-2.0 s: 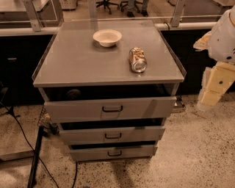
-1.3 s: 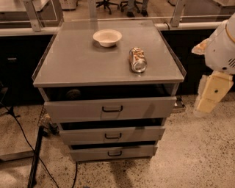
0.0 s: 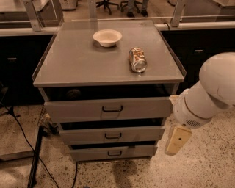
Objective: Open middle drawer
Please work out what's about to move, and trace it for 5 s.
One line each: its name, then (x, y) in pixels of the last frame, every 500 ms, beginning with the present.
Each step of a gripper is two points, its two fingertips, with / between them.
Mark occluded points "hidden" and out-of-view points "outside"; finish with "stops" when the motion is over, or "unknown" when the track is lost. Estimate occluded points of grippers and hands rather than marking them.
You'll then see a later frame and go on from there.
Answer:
robot gripper: (170, 97)/(169, 154) (166, 109)/(163, 162) (163, 117)/(160, 170) (158, 122)/(154, 172) (154, 124)/(151, 172) (151, 125)/(150, 172) (146, 124)/(145, 169) (144, 124)/(143, 167) (142, 124)/(141, 164) (141, 123)/(139, 162) (138, 122)/(137, 159)

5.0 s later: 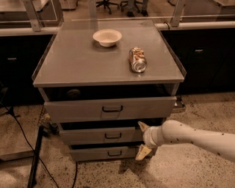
robot gripper: (138, 122)/(137, 159) (136, 121)/(135, 157) (133, 120)/(133, 155) (133, 121)/(133, 155) (132, 121)/(133, 154) (132, 122)/(134, 155) (133, 124)/(136, 158) (135, 129)/(141, 164) (138, 133)/(146, 169) (140, 125)/(145, 166) (140, 120)/(141, 161)

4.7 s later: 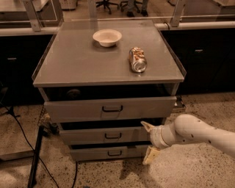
robot gripper: (141, 122)/(144, 164) (140, 119)/(140, 160) (139, 120)/(139, 160) (139, 122)/(139, 162) (139, 123)/(138, 161) (137, 121)/(135, 158) (133, 120)/(132, 155) (131, 120)/(132, 155) (131, 122)/(132, 155) stops

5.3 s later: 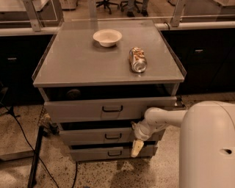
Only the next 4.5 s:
gray drawer with black handle: (112, 133) (112, 134) (112, 134) (112, 135) (112, 136) (112, 138) (113, 140) (113, 143) (113, 146) (113, 148)
robot gripper: (131, 123)/(133, 157) (132, 125)/(134, 158) (133, 125)/(135, 158) (133, 127)/(136, 159) (135, 129)/(138, 160) (137, 131)/(140, 161) (140, 134)/(142, 164) (143, 137)/(146, 167) (147, 141)/(150, 170) (150, 144)/(153, 172)

